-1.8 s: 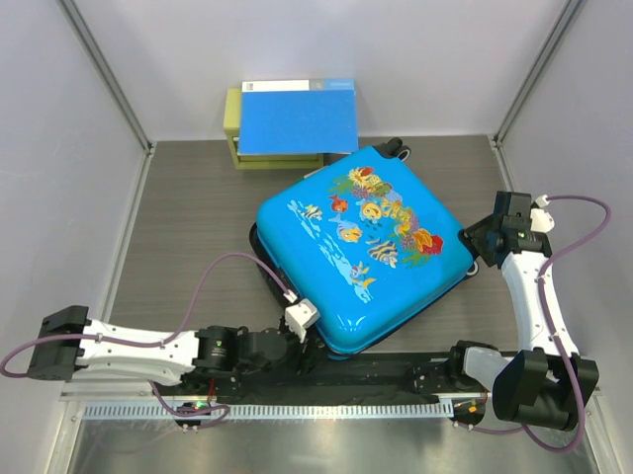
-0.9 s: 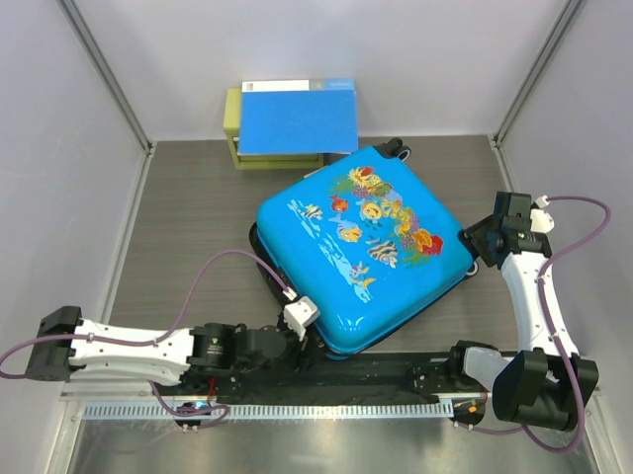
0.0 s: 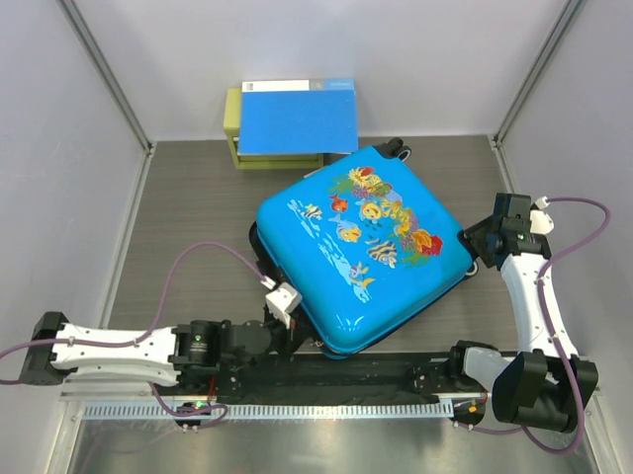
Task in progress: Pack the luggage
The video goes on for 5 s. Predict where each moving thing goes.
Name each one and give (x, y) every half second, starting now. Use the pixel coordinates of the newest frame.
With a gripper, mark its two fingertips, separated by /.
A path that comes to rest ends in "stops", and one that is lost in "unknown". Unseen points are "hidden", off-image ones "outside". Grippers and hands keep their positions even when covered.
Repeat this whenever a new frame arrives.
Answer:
robot's left gripper: (313, 328)/(313, 328) (309, 316)/(313, 319) (306, 331)/(318, 344) (305, 336)/(317, 349) (308, 337)/(320, 349) (314, 343)/(318, 347) (309, 338)/(309, 339) (293, 319)/(293, 320) (275, 293)/(275, 293) (260, 265)/(260, 265) (253, 242)/(253, 242)

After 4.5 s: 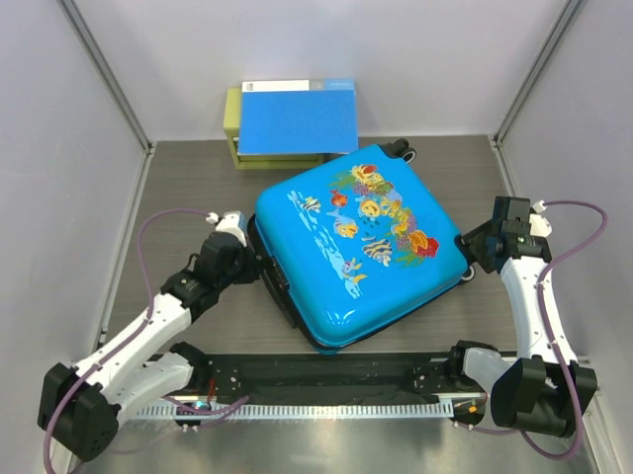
blue fish-print suitcase: (359, 246) (360, 241) (361, 238) (365, 239) (373, 240) (376, 240) (377, 241) (388, 245) (398, 249) stops
robot's left gripper: (259, 263)/(259, 263) (253, 241)/(253, 240) (254, 231)/(254, 231) (247, 236)/(248, 236) (237, 224)/(251, 222) (253, 227)/(267, 224) (261, 235)/(268, 234) (268, 246)/(268, 246) (291, 272)/(292, 272) (293, 287)/(306, 290) (273, 283)/(296, 288)
robot's right gripper: (470, 244)/(481, 260) (471, 246)/(482, 263) (471, 247)/(484, 263) (477, 236)/(491, 250) (482, 211)/(498, 222) (481, 208)/(498, 219) (494, 194)/(517, 211) (489, 205)/(510, 225) (486, 195)/(504, 215) (484, 190)/(497, 202) (480, 187)/(493, 200)

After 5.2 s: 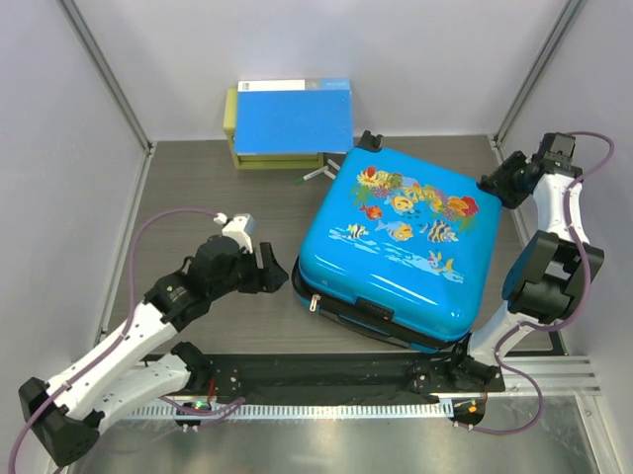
blue fish-print suitcase: (399, 248) (399, 248) (399, 248) (399, 248) (396, 246) (399, 244) (424, 243) (429, 244) stops
blue folder: (294, 117) (294, 117) (294, 117) (294, 117) (293, 117) (287, 120) (274, 131) (262, 205) (223, 237) (211, 248) (210, 249)
white marker with green cap: (313, 175) (313, 175) (313, 175) (313, 175) (313, 175) (314, 183) (318, 208) hidden (318, 216) stops
robot's left gripper: (263, 273)/(287, 274) (279, 242)/(301, 239) (300, 225)/(320, 221) (264, 214)/(285, 205) (276, 237)/(296, 229) (287, 247)/(307, 243) (314, 283)/(335, 285) (326, 285)/(348, 288) (287, 224)/(309, 219) (311, 176)/(331, 167) (336, 178)/(356, 168)
robot's right gripper: (479, 186)/(490, 199) (478, 185)/(489, 198) (479, 185)/(491, 199) (505, 187)/(529, 217) (494, 266)/(513, 299) (480, 260)/(499, 290) (489, 224)/(507, 252) (491, 204)/(512, 230) (507, 189)/(532, 216) (514, 211)/(540, 242) (520, 223)/(547, 255)

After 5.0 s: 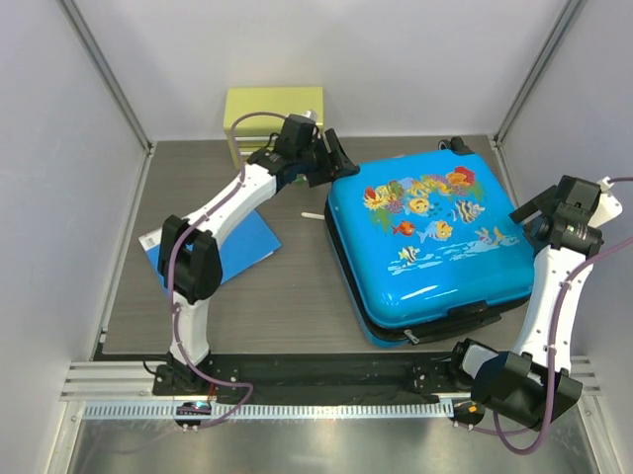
blue fish-print suitcase: (431, 244) (427, 246) (424, 247) (417, 251) (409, 255) (398, 256) (391, 256) (379, 255) (368, 249) (363, 240) (360, 233)
white marker with green cap: (318, 216) (318, 216) (318, 217) (309, 225) (301, 233) (297, 239) (297, 239) hidden hidden hidden hidden
robot's left gripper: (336, 179)/(355, 169) (338, 173)/(358, 163) (336, 175)/(355, 161) (340, 172)/(351, 164) (306, 192)/(317, 183) (294, 192)/(304, 182) (291, 191)/(301, 181) (282, 187)/(292, 177) (277, 177)/(286, 166) (270, 167)/(278, 156) (265, 167)/(273, 156)
robot's right gripper: (520, 223)/(547, 255) (517, 233)/(543, 266) (514, 239)/(540, 272) (512, 239)/(538, 272) (481, 202)/(507, 227) (486, 175)/(517, 198) (502, 252)/(527, 286) (496, 275)/(521, 310) (477, 277)/(504, 309) (456, 286)/(485, 313) (437, 284)/(463, 310)

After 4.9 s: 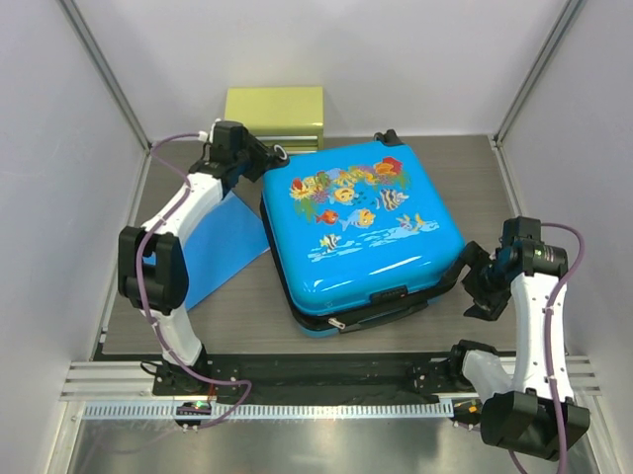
robot's left gripper: (266, 166)/(275, 155) (256, 180)/(264, 168) (250, 184)/(256, 175) (262, 159)/(262, 158) (242, 175)/(251, 165) (249, 181)/(260, 171) (249, 187)/(262, 175) (251, 189)/(264, 176) (254, 188)/(265, 177) stops
robot's right gripper: (437, 286)/(464, 312) (452, 255)/(478, 282) (462, 235)/(491, 259) (412, 235)/(439, 244) (401, 261)/(426, 263) (379, 293)/(405, 291) (373, 304)/(399, 301) (367, 312)/(393, 307) (366, 317)/(387, 312) (374, 319)/(376, 318) (376, 320)/(376, 320)

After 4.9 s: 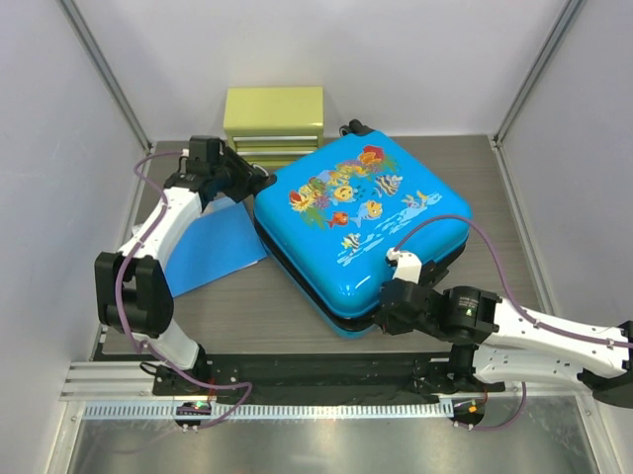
blue fish-print suitcase: (359, 230) (359, 234) (359, 236) (359, 236) (359, 236) (357, 237) (353, 241) (351, 244) (348, 247) (369, 233) (394, 220)
blue folder: (201, 248) (200, 248) (200, 248) (200, 248) (200, 248) (198, 248) (193, 249) (188, 250) (183, 251) stops
robot's left gripper: (256, 189)/(265, 176) (255, 188)/(262, 175) (256, 171)/(256, 171) (249, 142)/(258, 130) (283, 168)/(296, 158) (284, 174)/(298, 166) (270, 196)/(284, 188) (266, 214)/(280, 206) (271, 213)/(284, 204) (285, 211)/(298, 202) (302, 216)/(315, 207)
robot's right gripper: (377, 320)/(377, 320) (371, 324)/(371, 324) (347, 332)/(347, 332) (364, 307)/(382, 309) (390, 300)/(411, 313) (405, 288)/(424, 302) (416, 281)/(436, 293) (433, 268)/(464, 278) (448, 262)/(479, 271) (467, 244)/(496, 252) (482, 179)/(508, 190)

